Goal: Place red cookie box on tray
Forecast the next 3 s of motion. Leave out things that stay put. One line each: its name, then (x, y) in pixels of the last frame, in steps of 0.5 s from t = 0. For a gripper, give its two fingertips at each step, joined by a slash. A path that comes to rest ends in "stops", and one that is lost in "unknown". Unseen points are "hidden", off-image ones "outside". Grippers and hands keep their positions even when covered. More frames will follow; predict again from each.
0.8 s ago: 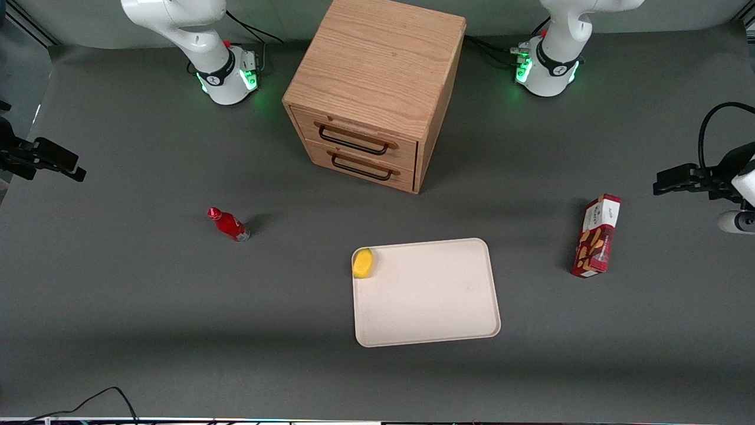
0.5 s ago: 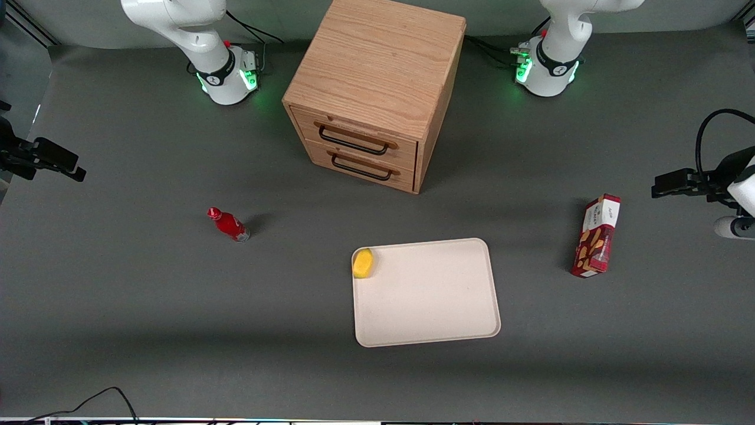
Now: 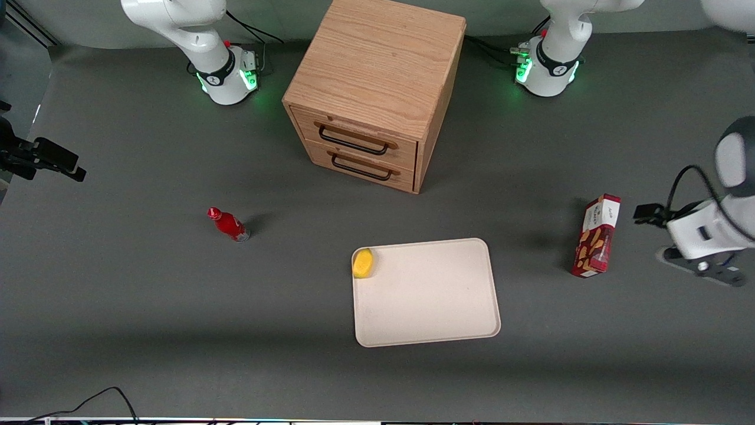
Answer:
red cookie box: (597, 236) (601, 236) (604, 235) (567, 249) (516, 268) (489, 280) (486, 283)
right gripper: (635, 220)/(638, 209) (619, 225)/(622, 214) (604, 231)/(605, 218) (561, 249)/(563, 236) (510, 271)/(512, 258) (483, 284)/(485, 271) (512, 265)/(514, 254)

